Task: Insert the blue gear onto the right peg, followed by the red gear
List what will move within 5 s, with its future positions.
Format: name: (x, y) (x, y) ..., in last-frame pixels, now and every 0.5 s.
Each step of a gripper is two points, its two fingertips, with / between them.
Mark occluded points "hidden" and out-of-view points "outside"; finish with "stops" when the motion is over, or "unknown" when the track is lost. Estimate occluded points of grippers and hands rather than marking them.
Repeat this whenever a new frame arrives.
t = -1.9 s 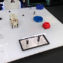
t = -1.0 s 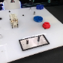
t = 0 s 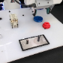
blue gear: (38, 19) (38, 19) (39, 19) (40, 18) (41, 17) (42, 17) (43, 20) (44, 23) (44, 27) (42, 33) (41, 35)
gripper: (29, 18)/(43, 15) (28, 24)/(41, 20) (28, 24)/(41, 20) (30, 23)/(39, 21) (31, 21)/(40, 18) (31, 20)/(42, 17) (30, 22)/(43, 19) (29, 28)/(43, 25) (29, 38)/(44, 34) (26, 44)/(41, 41) (24, 47)/(39, 43)

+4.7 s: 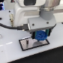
blue gear: (41, 36) (41, 35) (40, 34) (39, 35) (40, 34) (40, 35) (39, 38) (39, 40) stops
gripper: (25, 46)/(40, 42) (24, 47)/(39, 43) (24, 43)/(39, 40) (24, 45)/(38, 42) (24, 45)/(39, 42) (24, 46)/(39, 42) (24, 48)/(38, 44) (24, 51)/(38, 47) (25, 51)/(38, 47) (24, 44)/(44, 38) (26, 34)/(46, 29)

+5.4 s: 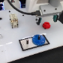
red gear: (46, 25) (46, 25) (47, 25) (47, 26) (48, 25) (50, 24) (50, 23) (49, 23) (48, 23) (47, 26) (45, 33)
gripper: (32, 28)/(49, 24) (37, 26)/(53, 22) (37, 30)/(52, 26) (36, 32)/(51, 28) (36, 32)/(51, 28) (41, 31)/(48, 29) (43, 26)/(51, 24) (41, 23)/(49, 21) (35, 25)/(45, 23) (32, 35)/(43, 33) (30, 45)/(42, 42)

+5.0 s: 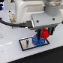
red gear: (45, 33) (42, 35) (42, 35) (42, 35) (42, 36) (41, 36) (42, 34) (41, 35) (41, 36) (41, 36) (42, 35)
gripper: (30, 45)/(42, 42) (28, 47)/(39, 44) (28, 47)/(39, 44) (28, 46)/(39, 43) (28, 46)/(38, 44) (27, 47)/(38, 44) (28, 45)/(38, 42) (28, 45)/(38, 42) (27, 46)/(37, 44) (27, 47)/(37, 44) (27, 46)/(38, 44)

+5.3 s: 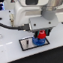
red gear: (42, 34) (41, 36) (41, 36) (42, 35) (42, 34) (41, 35) (41, 36) (42, 35) (42, 35) (41, 36) (41, 34)
gripper: (28, 45)/(38, 42) (27, 46)/(38, 43) (27, 47)/(37, 44) (28, 46)/(38, 43) (29, 44)/(39, 42) (27, 46)/(38, 44) (27, 46)/(38, 44) (29, 45)/(39, 42) (28, 46)/(39, 43) (27, 47)/(38, 44) (28, 44)/(38, 42)

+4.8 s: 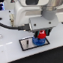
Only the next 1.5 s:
red gear: (42, 34) (41, 35) (40, 37) (40, 39)
gripper: (28, 45)/(38, 42) (27, 44)/(37, 42) (27, 47)/(37, 45) (27, 49)/(37, 46)

